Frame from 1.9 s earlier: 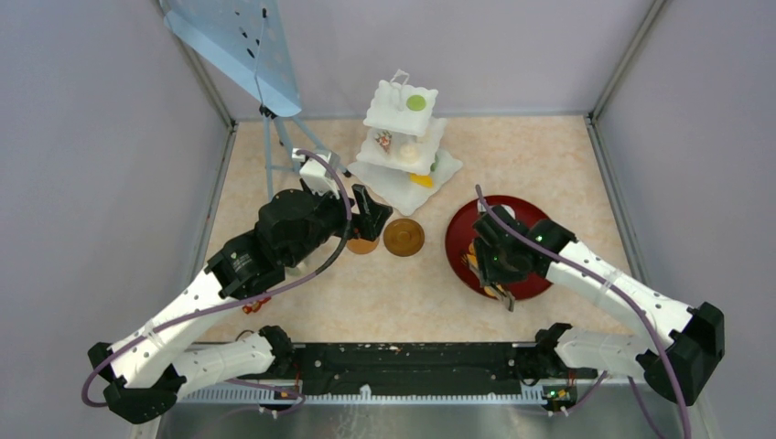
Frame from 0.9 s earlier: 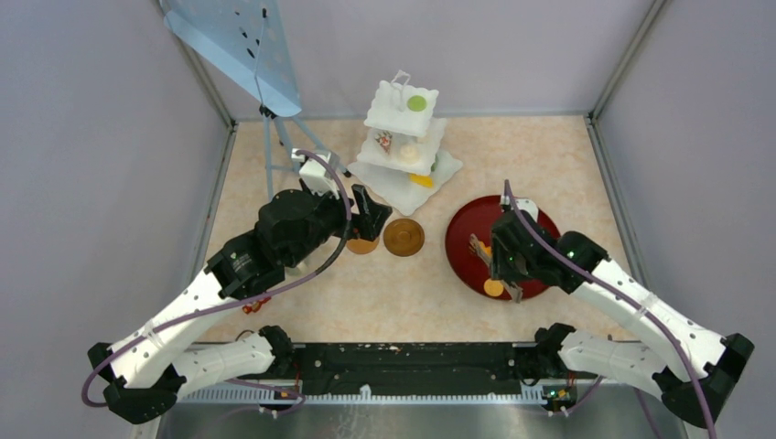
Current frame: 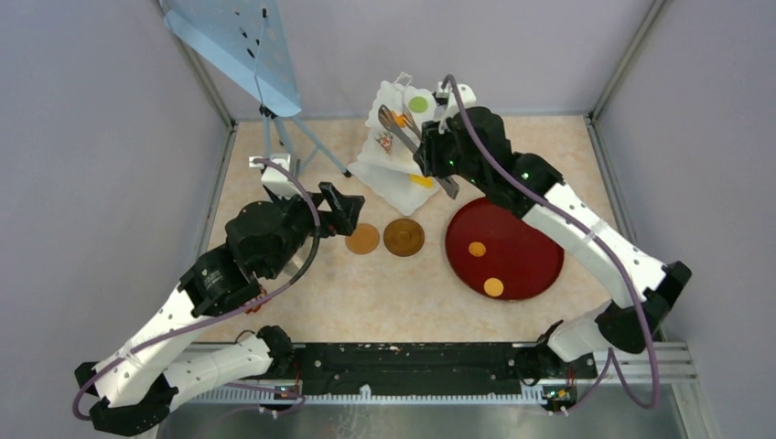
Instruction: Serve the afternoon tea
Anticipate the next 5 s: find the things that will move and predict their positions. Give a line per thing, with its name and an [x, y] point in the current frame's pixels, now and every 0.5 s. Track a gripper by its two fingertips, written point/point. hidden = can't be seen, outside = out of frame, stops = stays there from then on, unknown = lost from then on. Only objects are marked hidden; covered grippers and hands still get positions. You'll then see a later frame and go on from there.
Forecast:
metal tongs: [418, 150] [399, 132] [408, 137] [428, 157] [447, 176] [486, 232] [491, 267] [485, 271] [487, 273] [487, 266] [474, 197]
orange fish-shaped pastry: [401, 120] [383, 103] stops
small dark orange cookie: [477, 249] [477, 249] [477, 249] [477, 249] [477, 249] [477, 249] [477, 249] hidden hidden hidden [456, 148]
robot's right gripper: [417, 155]/[429, 151] [396, 137]/[408, 134] [396, 137]/[411, 134] [393, 139]/[411, 135] [414, 157]/[431, 152] [484, 241]/[502, 239] [486, 268]/[506, 267] [478, 270]/[496, 269] [482, 273]/[495, 273] [487, 269]/[498, 269] [474, 202]/[484, 201]

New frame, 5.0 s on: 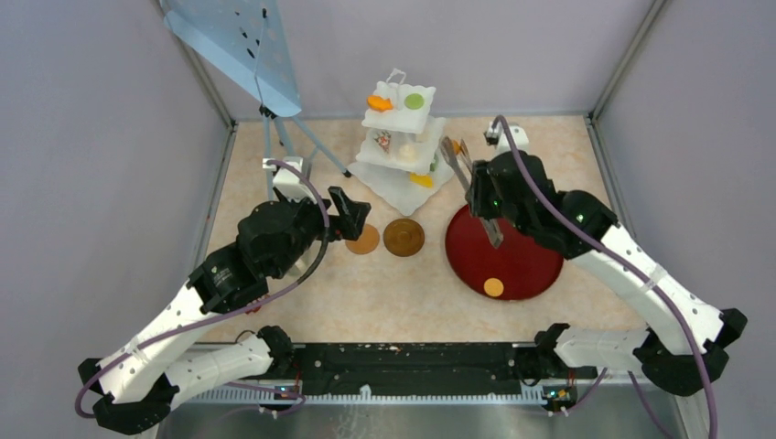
metal tongs: [473, 192] [428, 158] [406, 144] [407, 147] [420, 141] [483, 226] [513, 282] [501, 299] [502, 303] [508, 290] [488, 219]
small dark orange cookie: [456, 148] [408, 119] [387, 109] [389, 122] stops
round light orange biscuit: [493, 287] [493, 287] [493, 287] [493, 287] [493, 287] [493, 287] [493, 287] [493, 287] [493, 287] [498, 271] [477, 186]
robot's left gripper: [332, 200]/[369, 203] [324, 199]/[362, 201] [319, 199]/[357, 201] [318, 199]/[357, 201] [320, 199]/[358, 201] [331, 198]/[368, 202] [340, 203]/[376, 207] [342, 205]/[378, 210] [345, 208]/[380, 213] [347, 209]/[382, 214] [339, 204]/[376, 208]
robot's right gripper: [469, 194]/[480, 193] [414, 149]/[424, 146] [404, 149]/[415, 145] [404, 153]/[421, 147] [412, 144]/[430, 138] [497, 230]/[515, 228] [505, 286]/[523, 286] [492, 296]/[511, 297] [496, 302]/[513, 303] [504, 298]/[516, 299] [492, 225]/[504, 224]

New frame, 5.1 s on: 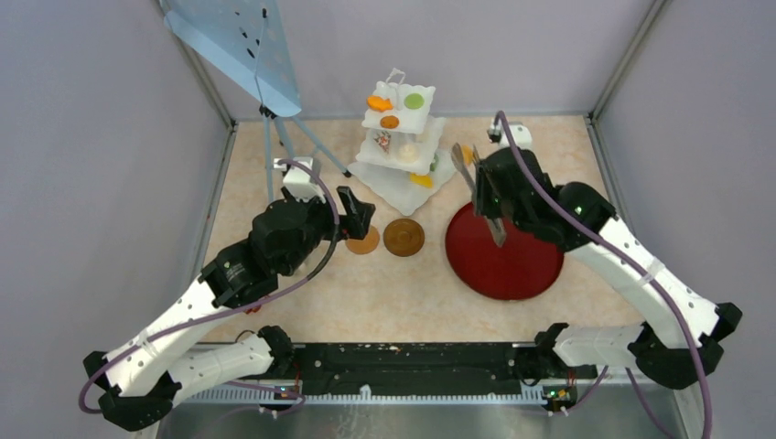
metal tongs: [480, 194] [441, 150] [423, 140] [424, 137] [459, 169] [503, 241] [497, 277] [496, 287] stops
round light orange biscuit: [468, 155] [427, 114] [409, 112] [410, 123] stops
robot's left gripper: [336, 202]/[373, 205] [327, 201]/[365, 203] [324, 200]/[362, 202] [323, 200]/[361, 202] [326, 201]/[363, 204] [339, 215]/[374, 221] [345, 227]/[378, 234] [342, 227]/[379, 233] [337, 229]/[375, 233] [305, 222]/[346, 219] [275, 200]/[316, 197]
robot's right gripper: [476, 194]/[488, 194] [427, 146]/[438, 143] [421, 145]/[435, 141] [417, 135]/[435, 130] [462, 161]/[479, 158] [495, 261]/[511, 262] [488, 281]/[502, 284] [482, 287]/[506, 293] [471, 259]/[504, 263] [390, 265]/[413, 254] [301, 266]/[322, 253]

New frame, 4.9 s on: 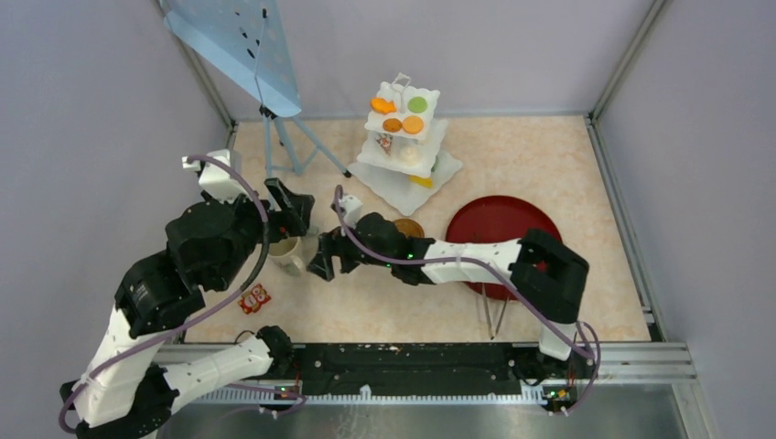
cream patterned mug: [287, 252] [288, 252] [294, 252] [326, 248] [368, 225] [400, 219] stops
robot's left gripper: [273, 199]/[314, 195] [280, 205]/[321, 205] [267, 205]/[307, 205] [263, 208]/[302, 207] [284, 209]/[324, 208] [304, 212]/[343, 212] [311, 217]/[350, 217] [313, 222]/[351, 222] [313, 228]/[352, 227] [274, 214]/[311, 209] [288, 202]/[320, 205]
robot's right gripper: [309, 267]/[329, 253] [293, 271]/[312, 259] [302, 261]/[306, 258] [341, 264]/[344, 261] [386, 227]/[390, 224] [412, 229]/[416, 227] [411, 233]/[415, 231] [408, 235]/[412, 233] [400, 237]/[418, 226] [408, 235]/[430, 221] [421, 254]/[440, 238]

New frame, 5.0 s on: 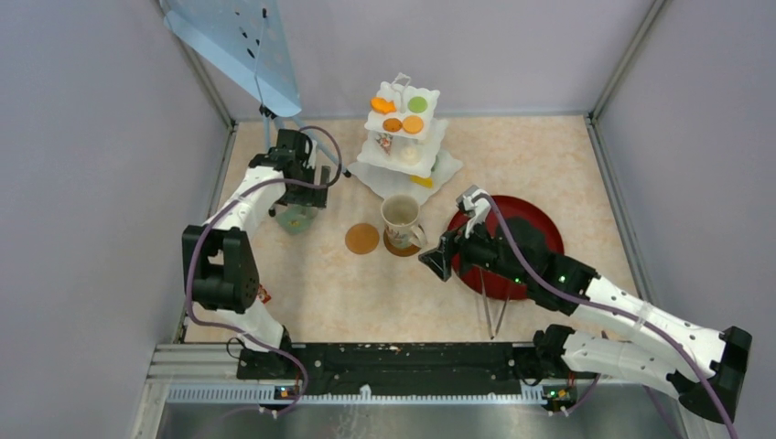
robot's left gripper: [287, 203]/[320, 206] [291, 205]/[321, 208] [293, 226]/[319, 228] [306, 224]/[324, 226] [311, 225]/[314, 225] [327, 229]/[327, 229] [351, 246]/[351, 246] [362, 253]/[362, 253] [362, 246]/[362, 246] [362, 240]/[365, 245] [356, 219]/[374, 248]
robot's right gripper: [420, 254]/[440, 238] [423, 257]/[442, 241] [423, 258]/[442, 241] [425, 258]/[444, 243] [425, 258]/[444, 244] [429, 257]/[449, 244] [438, 255]/[460, 241] [453, 246]/[476, 233] [457, 247]/[481, 234] stops

